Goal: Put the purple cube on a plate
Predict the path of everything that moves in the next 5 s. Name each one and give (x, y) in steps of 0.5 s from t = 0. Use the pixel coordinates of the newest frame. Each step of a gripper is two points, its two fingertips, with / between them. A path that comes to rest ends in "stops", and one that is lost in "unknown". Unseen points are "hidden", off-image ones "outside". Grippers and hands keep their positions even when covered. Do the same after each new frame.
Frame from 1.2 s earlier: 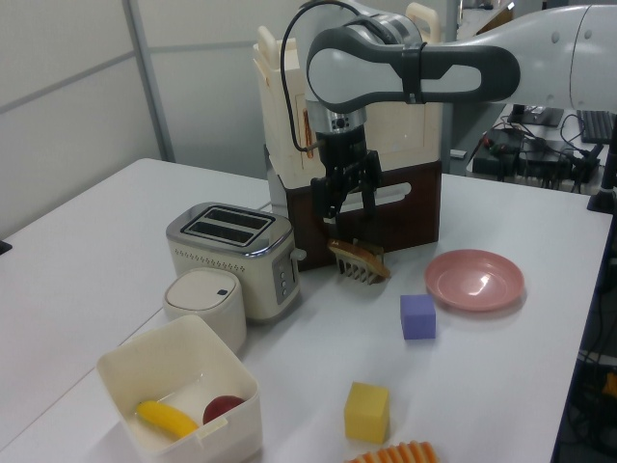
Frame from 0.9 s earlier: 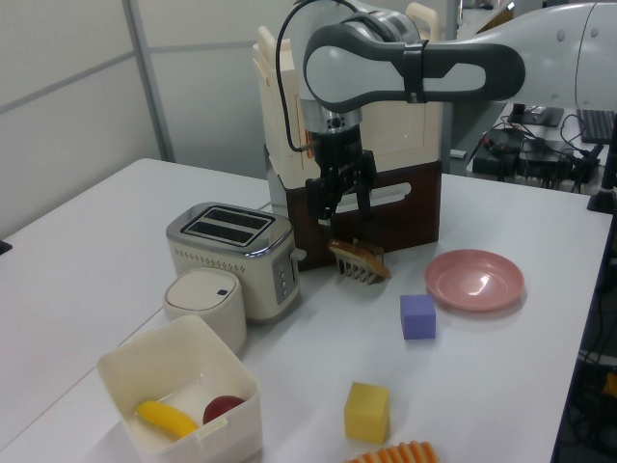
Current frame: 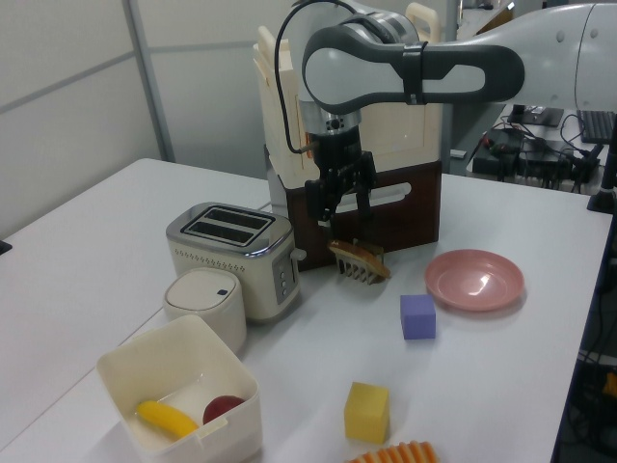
purple cube: (417, 316) (417, 316) (417, 316) (417, 316) (417, 316) (417, 316) (416, 312) (433, 284) (466, 254) (469, 267) (461, 279)
gripper: (364, 215)/(333, 237) (364, 215)/(333, 237) (365, 215)/(334, 237) (370, 211)/(338, 233) (401, 226)/(383, 250) (416, 280)/(412, 309) (419, 297)/(418, 322) (421, 255)/(418, 270) (477, 238)/(476, 250) (476, 239)/(473, 253) (470, 229)/(463, 250)

